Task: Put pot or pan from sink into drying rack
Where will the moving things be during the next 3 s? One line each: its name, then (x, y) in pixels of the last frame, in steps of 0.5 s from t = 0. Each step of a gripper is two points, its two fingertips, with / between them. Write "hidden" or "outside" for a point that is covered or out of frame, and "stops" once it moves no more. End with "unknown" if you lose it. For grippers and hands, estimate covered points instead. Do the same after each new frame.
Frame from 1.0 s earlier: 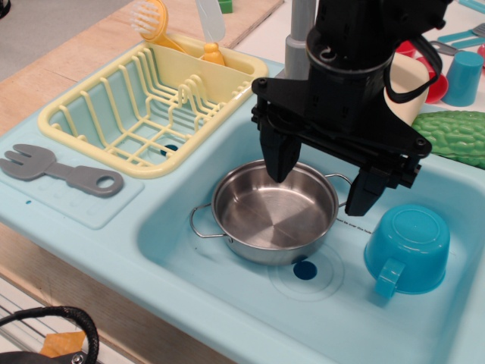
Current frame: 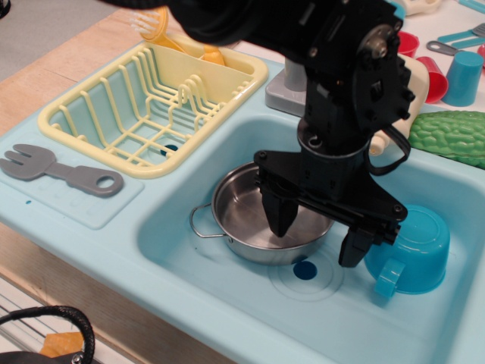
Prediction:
small steel pot: (274, 212) (270, 214) (250, 227) (228, 186) (199, 123) (165, 79) (148, 104)
black robot gripper: (280, 235)/(347, 265) (290, 248)/(324, 267) (294, 258)/(307, 268) (277, 221)/(290, 231) (251, 159)/(264, 170) (207, 106)/(220, 116) (175, 101)/(189, 111)

